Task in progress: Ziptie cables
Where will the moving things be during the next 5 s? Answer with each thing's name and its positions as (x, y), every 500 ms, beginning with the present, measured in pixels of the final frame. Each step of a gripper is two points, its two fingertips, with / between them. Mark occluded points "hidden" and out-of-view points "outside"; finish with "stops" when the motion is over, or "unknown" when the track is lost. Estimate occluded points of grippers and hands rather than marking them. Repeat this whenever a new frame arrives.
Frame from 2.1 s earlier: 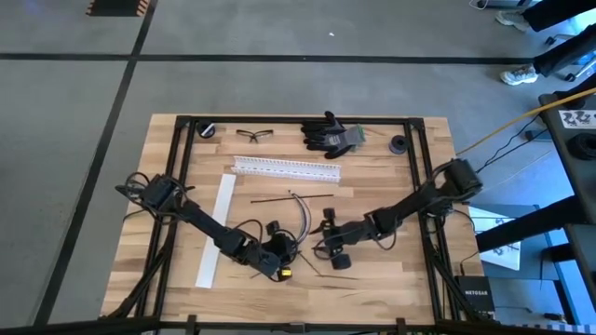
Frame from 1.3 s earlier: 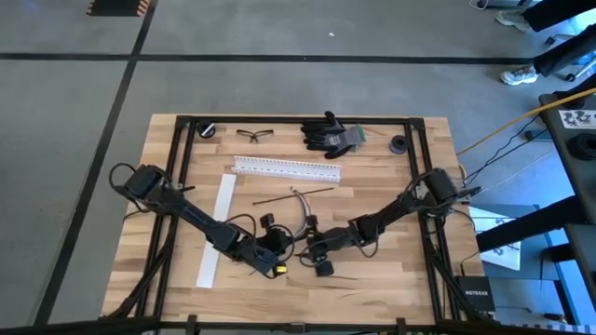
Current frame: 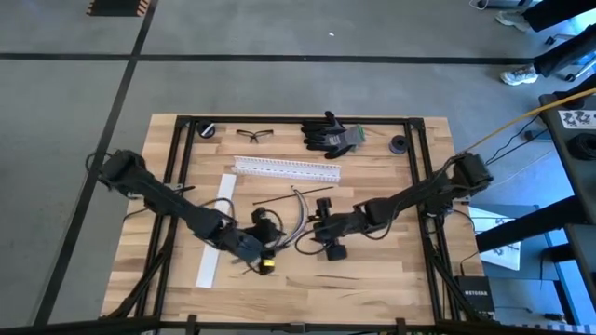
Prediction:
bundle of coloured cables: (292, 234) (292, 234) (293, 245) (294, 253) stops
black zip tie: (298, 242) (305, 271) (321, 280) (330, 285) stops
black zip tie: (293, 195) (293, 195) (288, 204) (285, 208) stops
robot's left gripper: (285, 236)/(287, 246) (268, 236)/(271, 244) (276, 255)/(278, 264) (287, 255)/(288, 262) (274, 234)/(276, 240) (267, 214)/(270, 225) (264, 207)/(268, 218) (267, 206)/(270, 216) (266, 205)/(270, 215) (263, 206)/(266, 216) (263, 199)/(266, 207)
robot's right gripper: (311, 239)/(308, 224) (312, 235)/(310, 221) (316, 241)/(314, 227) (321, 239)/(319, 224) (315, 227)/(314, 212) (318, 209)/(318, 195) (319, 211)/(317, 195) (328, 217)/(326, 202) (314, 213)/(314, 197) stops

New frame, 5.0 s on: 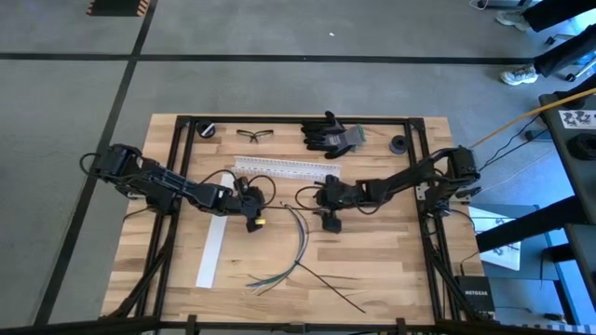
bundle of coloured cables: (294, 255) (294, 255) (296, 256) (298, 258) (298, 257) (298, 257) (298, 257) (298, 253) (296, 247) stops
black zip tie: (330, 287) (330, 287) (329, 291) (328, 295) (328, 295) (328, 295) (328, 295) (330, 288) (332, 277) (332, 271) (332, 271)
robot's left gripper: (263, 199)/(266, 207) (265, 198)/(268, 206) (260, 204)/(263, 212) (267, 203)/(270, 210) (269, 209)/(271, 216) (272, 218)/(274, 225) stops
robot's right gripper: (312, 214)/(313, 200) (318, 215)/(318, 214) (322, 223)/(322, 223) (320, 221)/(320, 221) (318, 223)/(318, 215) (303, 220)/(304, 206) (290, 216)/(292, 203) (291, 205)/(291, 204) (283, 195)/(283, 195) (286, 194)/(289, 184) (319, 200)/(322, 190)

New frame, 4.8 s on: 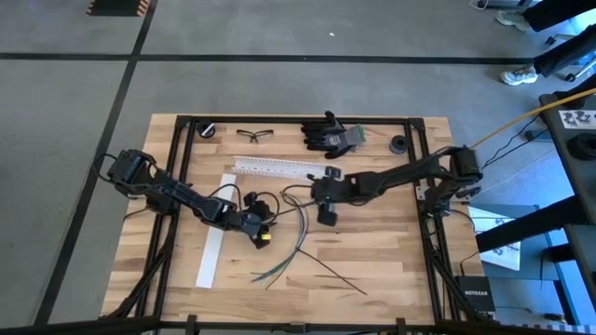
black zip tie: (332, 271) (332, 272) (332, 278) (332, 285) (332, 291) stops
black zip tie: (291, 210) (293, 213) (293, 217) (293, 223) (292, 227) (295, 227) (304, 226) stops
robot's left gripper: (275, 216)/(277, 224) (275, 217)/(278, 225) (272, 233)/(274, 241) (253, 226)/(257, 231) (262, 233)/(267, 233) (267, 225)/(272, 224) (266, 213)/(272, 214) (268, 209)/(274, 210) stops
robot's right gripper: (315, 202)/(317, 191) (323, 204)/(326, 196) (328, 227)/(330, 218) (327, 226)/(328, 217) (326, 223)/(328, 214) (325, 220)/(327, 212) (312, 223)/(314, 214) (296, 223)/(298, 214) stops

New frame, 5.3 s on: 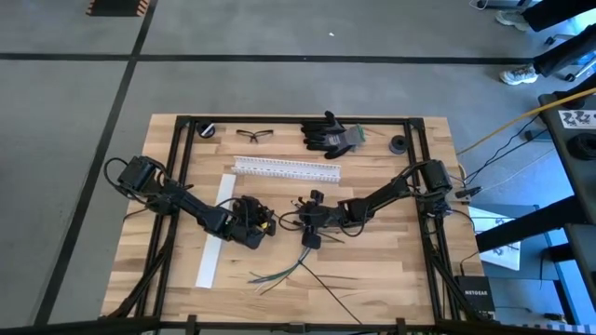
black zip tie: (304, 227) (303, 227) (302, 228) (300, 231) (299, 232) (301, 231) (304, 230) (302, 230) (305, 234) (309, 240) (312, 244)
robot's left gripper: (268, 207)/(274, 210) (268, 207)/(274, 210) (268, 207)/(274, 210) (270, 220)/(275, 224) (265, 242)/(270, 244) (264, 233)/(270, 234) (269, 222)/(275, 222) (270, 215)/(276, 215) (273, 216)/(273, 216) (282, 217)/(282, 217) (289, 219)/(289, 219)
robot's right gripper: (295, 223)/(296, 215) (294, 224)/(296, 213) (291, 225)/(294, 210) (291, 230)/(291, 215) (293, 226)/(294, 212) (293, 226)/(294, 211) (293, 226)/(294, 212) (293, 226)/(294, 212) (293, 226)/(294, 212) (299, 229)/(298, 214) (345, 249)/(338, 235)

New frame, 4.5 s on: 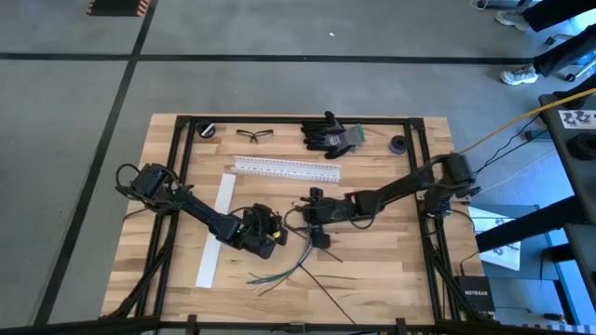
black zip tie: (309, 240) (312, 244) (314, 249) (316, 252) (315, 252) (314, 251) (312, 249) stops
robot's left gripper: (282, 217)/(282, 217) (289, 219)/(289, 219) (294, 221)/(294, 221) (296, 223)/(296, 223) (296, 225)/(296, 225) (305, 227)/(305, 227) (309, 230)/(309, 230) (316, 235)/(316, 235) stops
robot's right gripper: (299, 229)/(298, 214) (345, 249)/(338, 235) (346, 263)/(336, 253) (338, 276)/(327, 269) (330, 272)/(327, 269) (323, 266)/(322, 266) (319, 263)/(319, 263) (318, 258)/(318, 258) stops

